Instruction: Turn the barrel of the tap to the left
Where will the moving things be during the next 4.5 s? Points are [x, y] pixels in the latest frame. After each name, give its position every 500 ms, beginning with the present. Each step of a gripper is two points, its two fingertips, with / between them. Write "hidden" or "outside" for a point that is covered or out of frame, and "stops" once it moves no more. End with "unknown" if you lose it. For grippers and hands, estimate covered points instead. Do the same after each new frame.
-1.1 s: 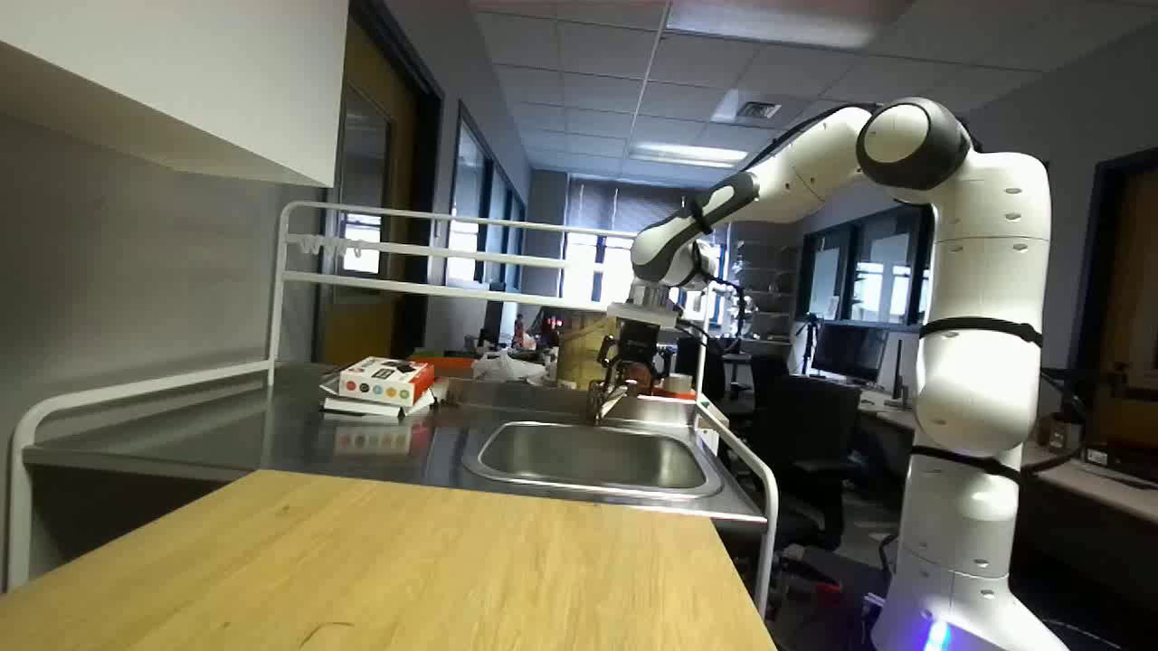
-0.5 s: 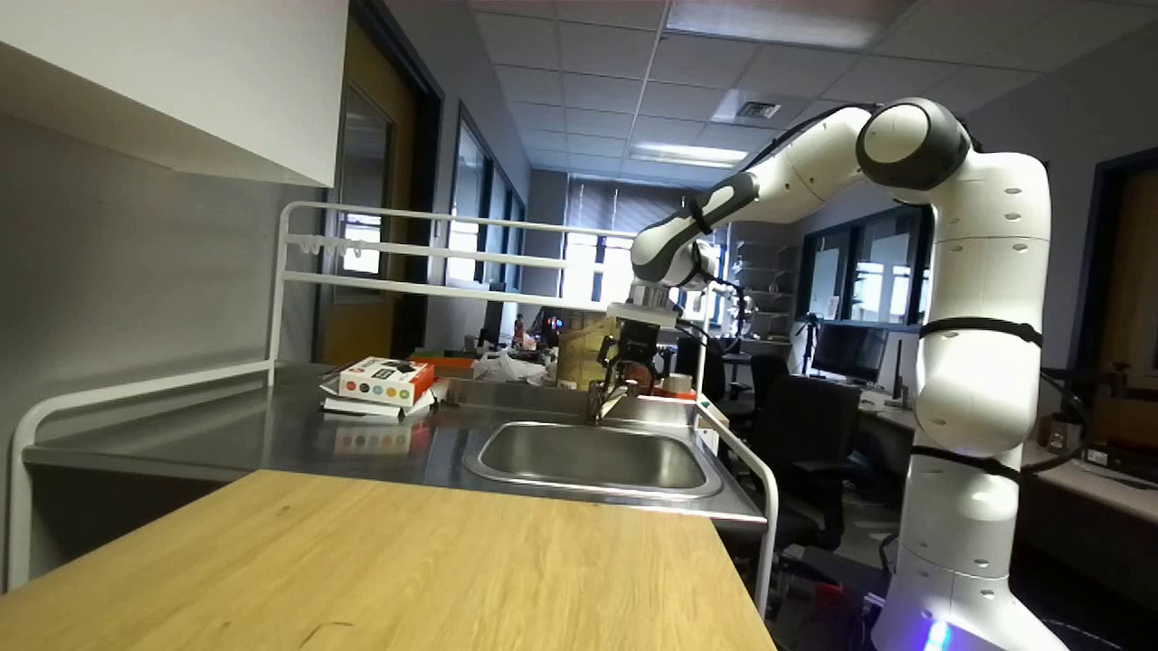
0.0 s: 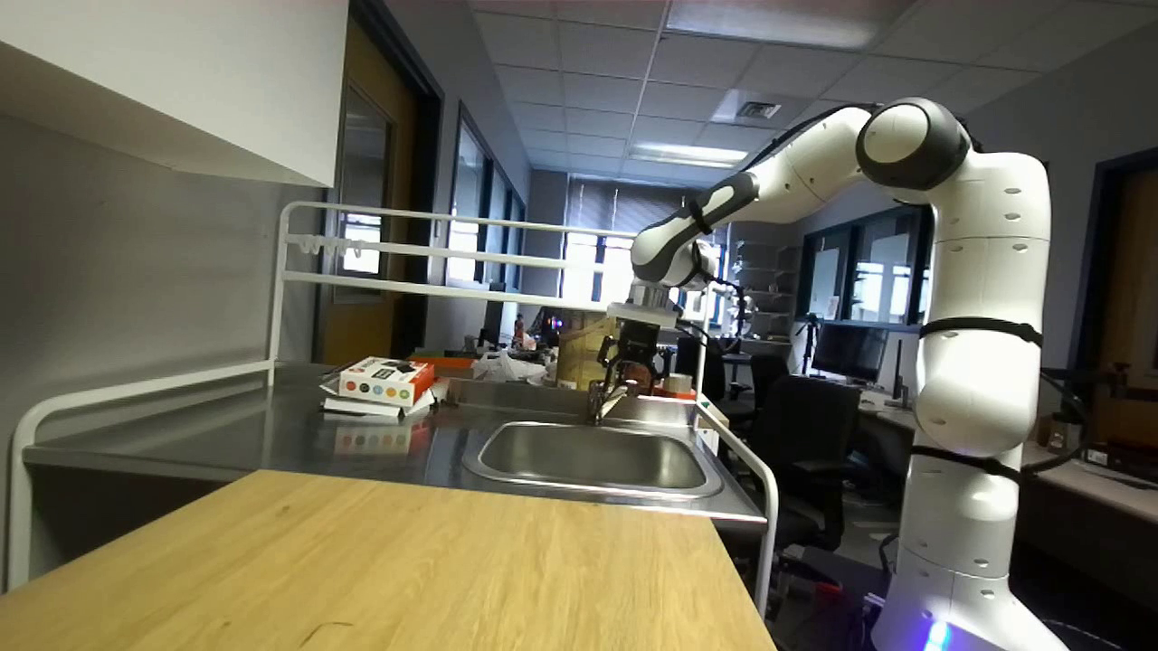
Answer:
chrome tap spout: [612, 400] [611, 400] [610, 400] [602, 399] [595, 398] [587, 397] [580, 395] stops
gripper: [648, 395]/[609, 385] [648, 406]/[609, 398] [628, 412]/[606, 407] [603, 408]/[601, 408] [587, 407]/[585, 407] [570, 404]/[568, 404] [564, 402]/[561, 402] [571, 396]/[548, 397] [576, 383]/[538, 383] unknown

